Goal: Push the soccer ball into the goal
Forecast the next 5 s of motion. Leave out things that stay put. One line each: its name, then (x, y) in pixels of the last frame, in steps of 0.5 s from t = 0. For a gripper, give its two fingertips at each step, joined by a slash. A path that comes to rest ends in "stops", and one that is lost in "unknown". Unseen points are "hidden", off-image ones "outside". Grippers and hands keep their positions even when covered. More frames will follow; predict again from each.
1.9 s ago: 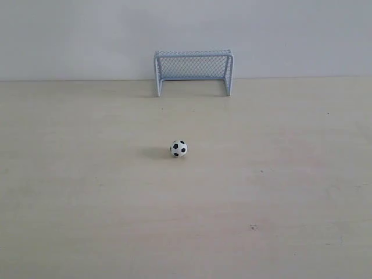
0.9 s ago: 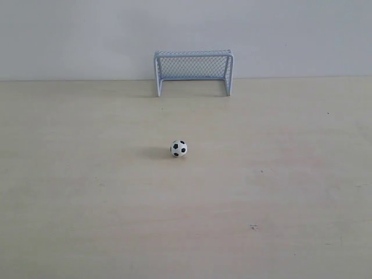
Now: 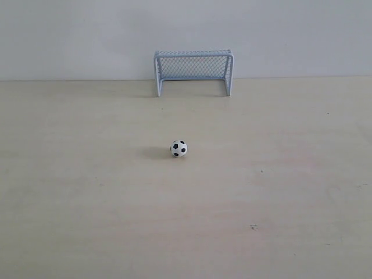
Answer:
robot's right gripper: outside outside outside outside outside (333, 19)/(333, 19) outside outside (366, 72)/(366, 72) (334, 69)/(334, 69) (309, 74)/(309, 74)

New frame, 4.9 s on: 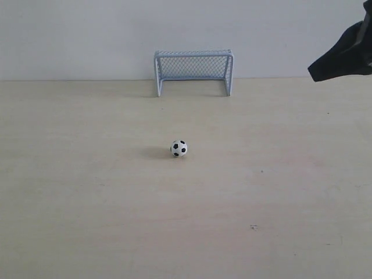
robot's right gripper: (316, 72)/(316, 72) (250, 91)/(250, 91) (225, 107)/(225, 107) (226, 109)/(226, 109) (218, 125)/(218, 125) (182, 129)/(182, 129) (183, 148)/(183, 148) (177, 155)/(177, 155) (178, 164)/(178, 164) (178, 164)/(178, 164) (175, 161)/(175, 161)

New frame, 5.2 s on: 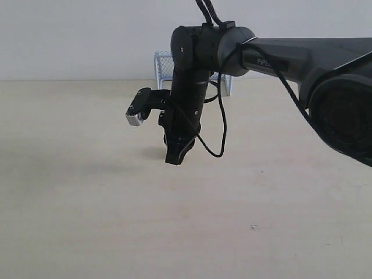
small black-and-white soccer ball: hidden hidden hidden hidden hidden hidden hidden hidden hidden (210, 112) (223, 141)
robot's right gripper: (175, 163)/(175, 163) (176, 167)/(176, 167) (176, 167)/(176, 167) (175, 167)/(175, 167) (177, 167)/(177, 167) (179, 166)/(179, 166) (177, 167)/(177, 167) (187, 136)/(187, 136) (185, 152)/(185, 152) (182, 136)/(182, 136) (185, 122)/(185, 122)

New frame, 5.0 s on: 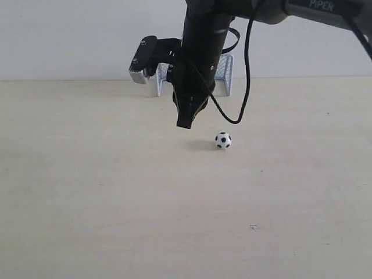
small black-and-white soccer ball: (223, 141) (241, 191) hidden hidden hidden hidden hidden hidden hidden hidden hidden
robot's right gripper: (185, 122)/(185, 122) (196, 104)/(196, 104) (224, 112)/(224, 112) (253, 121)/(253, 121) (272, 123)/(272, 123) (295, 128)/(295, 128) (331, 140)/(331, 140) (363, 129)/(363, 129) outside outside outside

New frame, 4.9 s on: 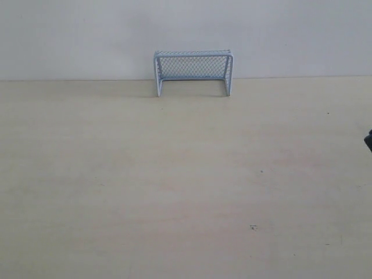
robot's right gripper: outside (368, 113)/(368, 113) outside outside outside outside outside outside outside outside outside

